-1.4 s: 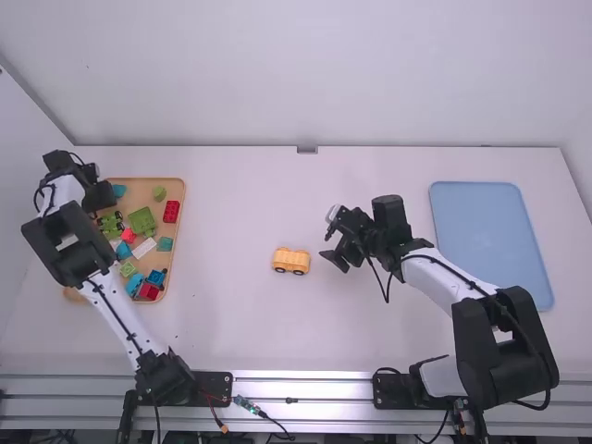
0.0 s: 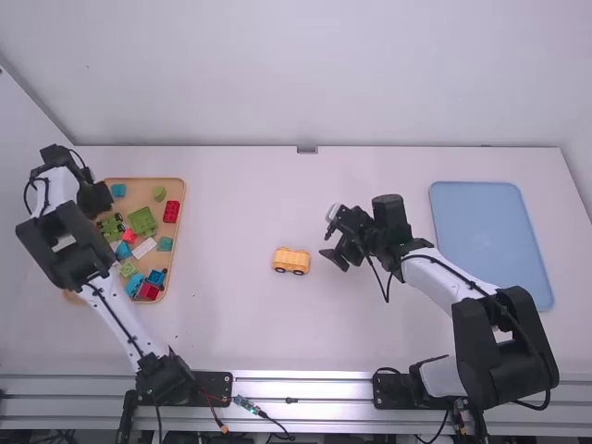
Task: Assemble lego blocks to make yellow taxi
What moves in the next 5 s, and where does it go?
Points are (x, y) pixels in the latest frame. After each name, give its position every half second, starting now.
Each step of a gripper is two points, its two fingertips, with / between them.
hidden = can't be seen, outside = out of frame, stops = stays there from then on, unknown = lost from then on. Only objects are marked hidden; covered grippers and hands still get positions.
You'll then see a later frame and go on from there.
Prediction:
yellow sloped lego block: hidden hidden (212, 212) (251, 232) (266, 227) (276, 223) (280, 220) (284, 220) stops
robot's left gripper: (98, 212)/(108, 208) (113, 187)/(124, 183) (213, 215)/(221, 217) (252, 235)/(256, 243) (273, 224)/(274, 235) (278, 217)/(278, 228) (283, 220)/(283, 229) (287, 221)/(289, 231) (287, 219)/(289, 228) (287, 219)/(288, 228) (285, 208)/(291, 240)
robot's right gripper: (320, 251)/(338, 219) (320, 250)/(337, 218) (314, 240)/(334, 211) (301, 250)/(306, 213) (289, 241)/(288, 205) (286, 234)/(285, 205) (284, 228)/(283, 208) (280, 226)/(280, 214) (283, 228)/(282, 212) (286, 221)/(286, 213) (286, 223)/(286, 215)

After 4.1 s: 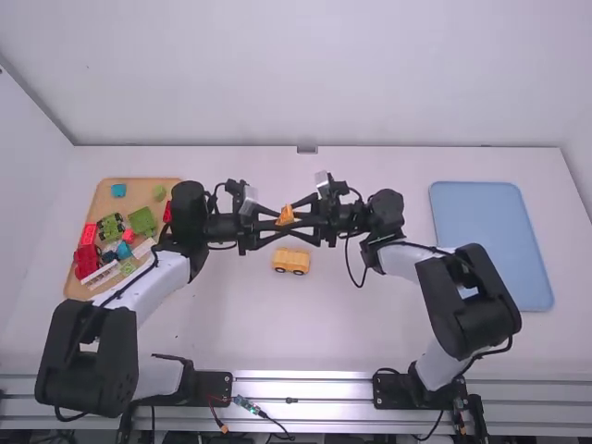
yellow sloped lego block: (285, 219) (285, 220) (285, 221) (308, 205) (339, 224) (357, 255) (357, 265) stops
robot's left gripper: (287, 218)/(288, 228) (287, 219)/(288, 229) (285, 208)/(291, 240) (269, 213)/(284, 233) (234, 194)/(261, 216) stops
robot's right gripper: (285, 227)/(284, 211) (286, 222)/(286, 213) (287, 223)/(286, 215) (309, 197)/(312, 194) (334, 214)/(343, 213) (352, 253)/(362, 252) (347, 259)/(365, 258) (338, 255)/(362, 251) (345, 258)/(372, 255) (346, 263)/(374, 260) (350, 267)/(368, 264)

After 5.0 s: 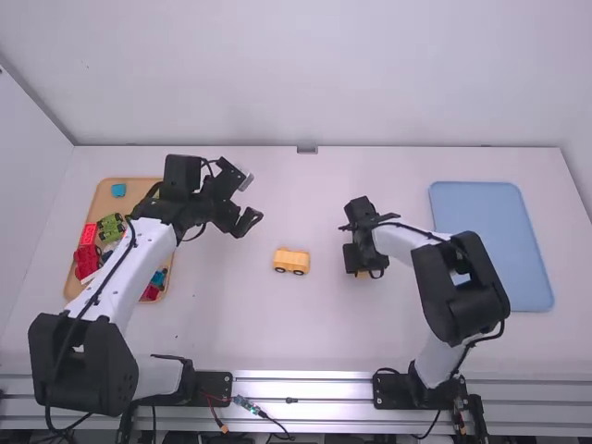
yellow sloped lego block: (361, 266) (355, 265) (350, 263) (345, 262) stops
robot's left gripper: (234, 191)/(260, 215) (233, 191)/(260, 215) (233, 192)/(259, 217) (233, 192)/(259, 218) (233, 193)/(259, 219) (233, 193)/(258, 221) (256, 207)/(263, 244) (277, 230)/(276, 268) (288, 237)/(285, 274) (289, 242)/(287, 276) (291, 246)/(287, 278)
robot's right gripper: (350, 267)/(368, 264) (352, 265)/(361, 262) (344, 259)/(352, 252) (338, 263)/(341, 253) (344, 270)/(346, 257) (344, 283)/(349, 250) (339, 261)/(345, 224) (346, 281)/(351, 244) (342, 287)/(343, 251) (343, 281)/(342, 246) (342, 281)/(342, 246)

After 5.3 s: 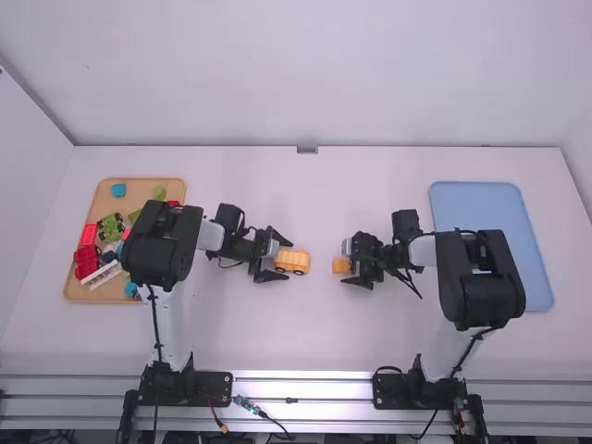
robot's right gripper: (342, 280)/(342, 247) (342, 277)/(343, 249) (345, 281)/(347, 251) (343, 276)/(343, 250) (343, 276)/(341, 250) (342, 274)/(342, 251) (339, 274)/(337, 257) (338, 271)/(338, 258) (338, 271)/(338, 260) (340, 272)/(339, 262) (344, 271)/(343, 254)

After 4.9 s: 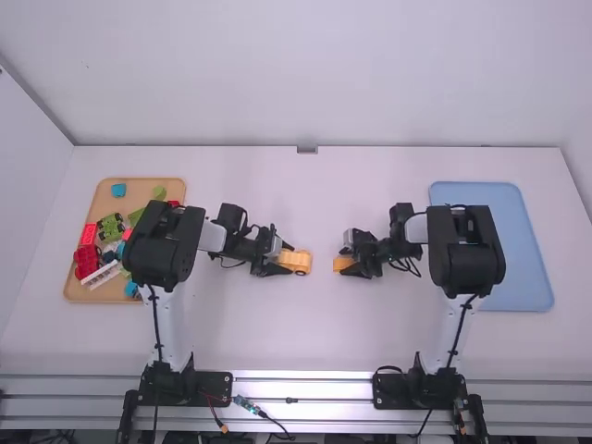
yellow sloped lego block: (345, 265) (345, 265) (345, 262) (338, 253) (328, 243) (320, 244) (310, 250) (305, 250) (302, 249) stops
robot's right gripper: (341, 272)/(340, 254) (347, 271)/(348, 255) (346, 270)/(346, 260) (340, 255)/(339, 246) (327, 252)/(326, 242) (319, 249)/(319, 238) (309, 256)/(310, 246) (307, 254)/(307, 244) (304, 252)/(305, 242) (299, 254)/(300, 244) (298, 252)/(298, 242)

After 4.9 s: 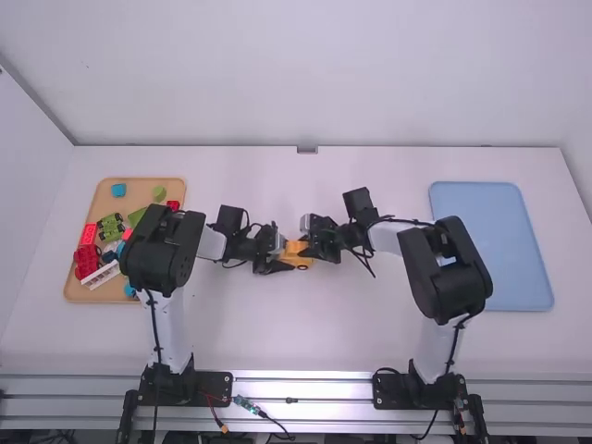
robot's right gripper: (299, 252)/(299, 243) (293, 255)/(293, 245) (293, 253)/(293, 244) (294, 254)/(294, 245) (294, 255)/(294, 246) (293, 254)/(293, 244) (293, 255)/(293, 246) (293, 255)/(293, 246) (294, 256)/(294, 247) (294, 256)/(294, 247) (296, 268)/(296, 247)

